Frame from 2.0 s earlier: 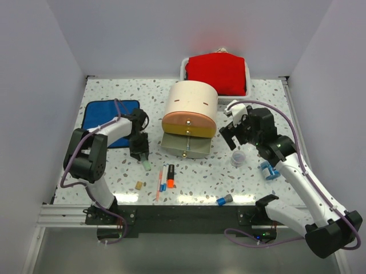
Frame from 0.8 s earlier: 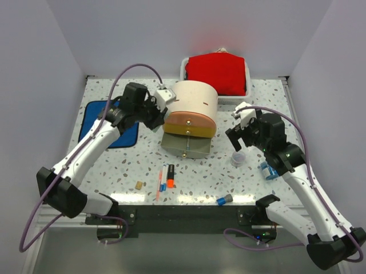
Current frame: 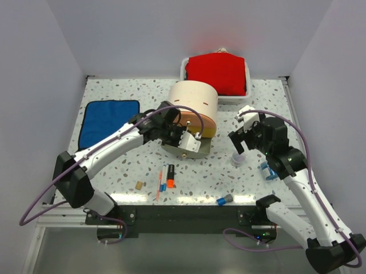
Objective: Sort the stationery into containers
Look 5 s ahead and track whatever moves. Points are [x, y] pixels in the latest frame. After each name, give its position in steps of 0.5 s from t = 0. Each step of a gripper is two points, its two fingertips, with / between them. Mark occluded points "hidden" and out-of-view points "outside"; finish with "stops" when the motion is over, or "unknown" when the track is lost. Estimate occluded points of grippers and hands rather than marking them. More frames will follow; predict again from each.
black and orange highlighter: [170, 176] [170, 176] [170, 176] [170, 176] [170, 176] [172, 176] [177, 177] [179, 177] [177, 179] [186, 170] hidden
thin orange pen: [159, 184] [159, 184] [159, 184] [159, 184] [159, 184] [154, 185] [146, 185] stops
robot's left gripper: [182, 138]/[181, 142] [185, 133]/[184, 139] [181, 128]/[180, 139] [165, 168]/[171, 173] [170, 173]/[177, 178] [168, 177]/[176, 181] [171, 177]/[178, 180] [172, 177]/[182, 183] [175, 182]/[177, 183] [192, 171]/[192, 175] [178, 137]/[177, 142]
robot's right gripper: [234, 139]/[252, 125] [236, 140]/[254, 126] [235, 141]/[253, 128] [234, 144]/[252, 132] [233, 150]/[251, 138] [233, 151]/[251, 139] [234, 150]/[252, 139] [235, 149]/[254, 138] [235, 148]/[254, 135] [236, 143]/[254, 130] [234, 140]/[252, 126]

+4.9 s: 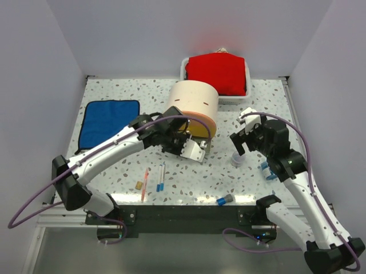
thin orange pen: [145, 185] [145, 185] [145, 185] [145, 185] [145, 185] [144, 185] [145, 187] [147, 174] [163, 131] hidden hidden
robot's left gripper: [181, 146]/[180, 151] [180, 135]/[178, 140] [179, 124]/[178, 136] [154, 149]/[160, 156] [139, 169]/[148, 172] [138, 178]/[146, 180] [150, 177]/[151, 178] [153, 161]/[153, 161] [165, 114]/[165, 114] [186, 138]/[186, 139] [192, 140]/[190, 145]
robot's right gripper: [234, 140]/[253, 126] [234, 140]/[253, 126] [235, 140]/[253, 126] [232, 141]/[250, 129] [232, 143]/[250, 131] stops

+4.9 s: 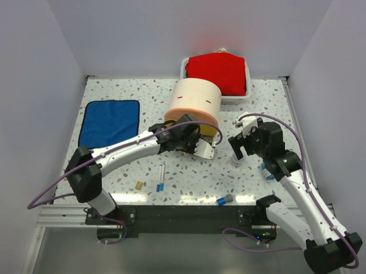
thin orange pen: hidden [195, 139] [196, 139] [197, 139] [200, 137] [202, 136] stops
white pen with dark blue cap: [159, 178] [159, 178] [159, 178] [159, 178] [159, 178] [156, 175] [159, 156] [164, 142] stops
robot's left gripper: [191, 142]/[191, 144] [183, 124]/[188, 138] [149, 165]/[159, 168] [152, 175]/[161, 177] [156, 173]/[162, 174] [160, 169]/[160, 169] [160, 145]/[160, 145] [172, 114]/[173, 115] [137, 119]/[148, 118] [153, 124]/[158, 123] [159, 137]/[165, 137]

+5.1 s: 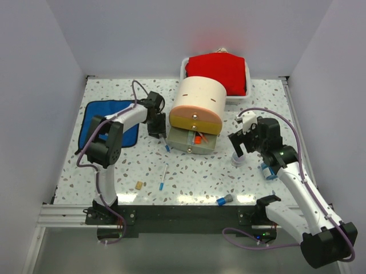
white pen with dark blue cap: [165, 141] [159, 143] [156, 144] [155, 143] [151, 124] [160, 118] hidden hidden [194, 145] stops
robot's left gripper: [160, 138]/[166, 137] [152, 140]/[158, 139] [153, 144]/[157, 143] [154, 143]/[156, 143] [151, 119]/[152, 119] [159, 113]/[160, 115] [183, 132]/[182, 134] [189, 135]/[188, 139] [177, 119]/[182, 130] [152, 162]/[160, 166] [158, 169]/[167, 172]

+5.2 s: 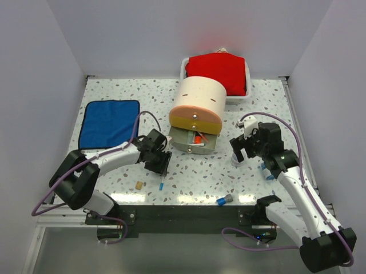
white pen with light blue cap: [164, 177] [164, 177] [165, 179] [168, 179] [170, 178] hidden hidden [195, 139] [195, 139] [195, 139] hidden
robot's left gripper: [158, 172]/[166, 175] [164, 174]/[169, 175] [165, 176]/[171, 178] [167, 176]/[167, 176] [181, 164]/[181, 164] [188, 133]/[188, 134] [191, 131]/[191, 131] [192, 133]/[192, 139] [166, 112]/[167, 112] [139, 112]/[139, 112] [150, 115]/[150, 115]
robot's right gripper: [234, 150]/[252, 139] [235, 150]/[252, 139] [236, 150]/[254, 138] [236, 150]/[253, 138] [236, 142]/[253, 129] [239, 143]/[257, 131] [239, 142]/[257, 130] [239, 143]/[257, 131] [231, 148]/[236, 140] [201, 157]/[201, 157] [197, 144]/[197, 144]

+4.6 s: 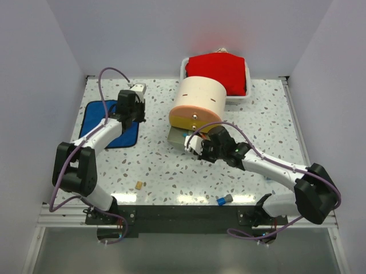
grey-green drawer with brass knob: [192, 141] [193, 138] [193, 137] [193, 137] [193, 136] [194, 134] [195, 131] stops
robot's left gripper: [144, 114]/[144, 114] [154, 116]/[154, 116] [157, 116]/[157, 116] [156, 114]/[156, 114] [155, 114]/[155, 114] [155, 116]/[155, 116] [152, 116]/[158, 116] [150, 116]/[157, 116] [169, 125]/[176, 127] [175, 126]/[185, 127] [180, 126]/[190, 126]
robot's right gripper: [199, 154]/[199, 154] [197, 137]/[197, 137] [199, 134]/[199, 134] [193, 148]/[193, 148] [194, 143]/[194, 143] [195, 138]/[195, 138] [195, 133]/[195, 133] [194, 133]/[195, 132] [203, 142]/[215, 127] [232, 133]/[251, 126] [235, 135]/[254, 129]

